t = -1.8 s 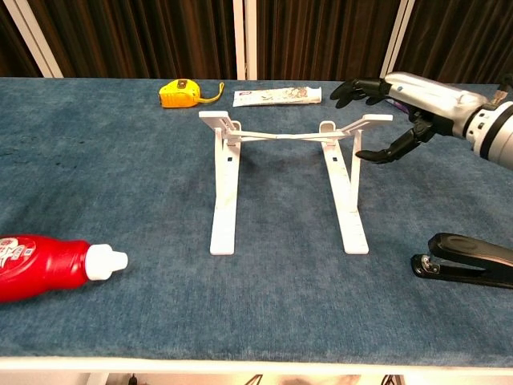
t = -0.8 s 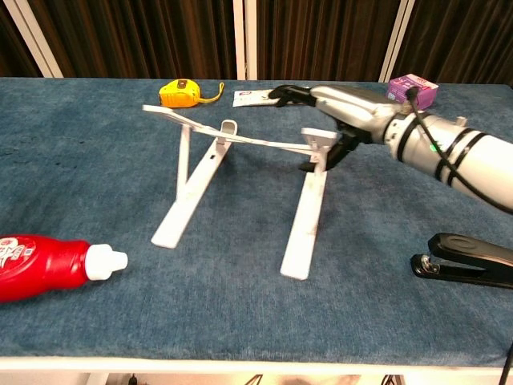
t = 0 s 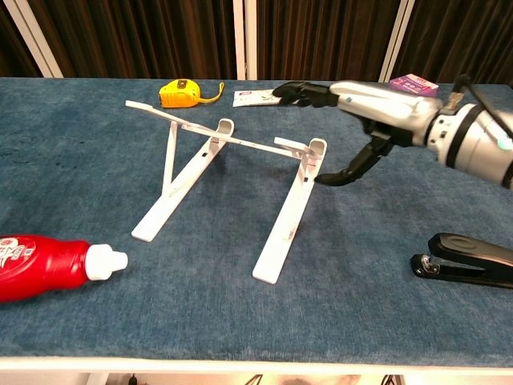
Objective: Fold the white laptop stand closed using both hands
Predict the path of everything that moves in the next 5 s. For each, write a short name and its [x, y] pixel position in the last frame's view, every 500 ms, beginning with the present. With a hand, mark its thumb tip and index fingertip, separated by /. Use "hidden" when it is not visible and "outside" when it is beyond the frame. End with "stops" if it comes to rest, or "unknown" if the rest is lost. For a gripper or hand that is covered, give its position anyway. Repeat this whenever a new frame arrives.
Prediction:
white laptop stand: [234, 180] [242, 159] [270, 132] [272, 134] [272, 134] [272, 134] [273, 132] [275, 129] stops
right robot hand: [315, 179]/[273, 94] [280, 111]/[273, 40] [325, 64]/[346, 24] [328, 39]/[353, 2] outside [298, 123]/[283, 59] [297, 147]/[290, 102] [272, 144]/[265, 99] [215, 134]/[209, 89] [164, 120]/[173, 84] [163, 114]/[166, 71]

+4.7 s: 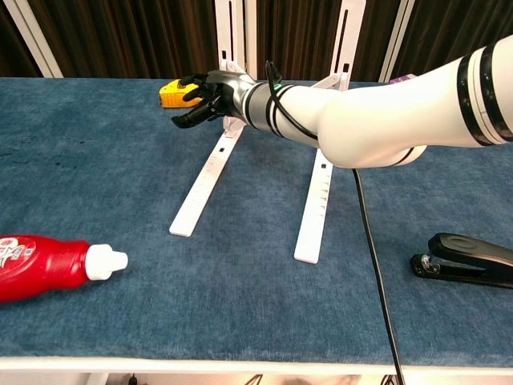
white laptop stand: [275, 129] [275, 127] [275, 127] [275, 127] [258, 164] [255, 178] [256, 180] [256, 180] [256, 180] [256, 180] [264, 179]
right robot hand: [172, 120]/[179, 82] [158, 110]/[158, 63] outside [367, 31]/[358, 0] [362, 99]/[327, 40] [373, 146]/[332, 89] [361, 186]/[346, 148] [341, 209]/[349, 183] [328, 211]/[341, 189] [321, 206]/[334, 185] [319, 204]/[329, 182]
left robot hand: outside outside outside outside outside [61, 108]/[96, 23] [124, 118]/[157, 42] [184, 133]/[212, 68] [196, 143]/[222, 82] [200, 152]/[228, 92] [216, 149]/[244, 106]

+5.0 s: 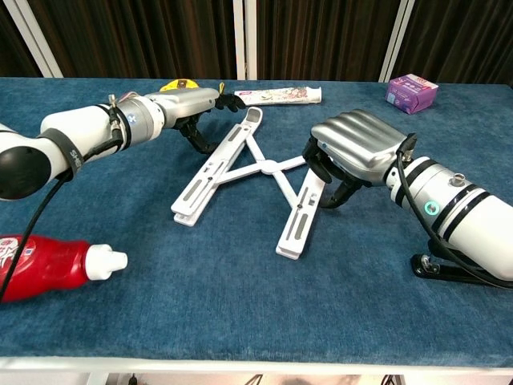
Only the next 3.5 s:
right robot hand: [319, 204]/[329, 182] [302, 197]/[313, 175] [301, 196]/[290, 166] [302, 212]/[217, 152] [276, 209]/[211, 178] [296, 217]/[218, 177] [284, 210]/[226, 182] [286, 205]/[229, 167]
left robot hand: [216, 149]/[244, 106] [230, 163]/[260, 123] [216, 171]/[246, 107] [128, 120]/[148, 43] [99, 125]/[115, 46] [99, 127]/[112, 49] [91, 127]/[105, 48] [40, 126]/[56, 39]

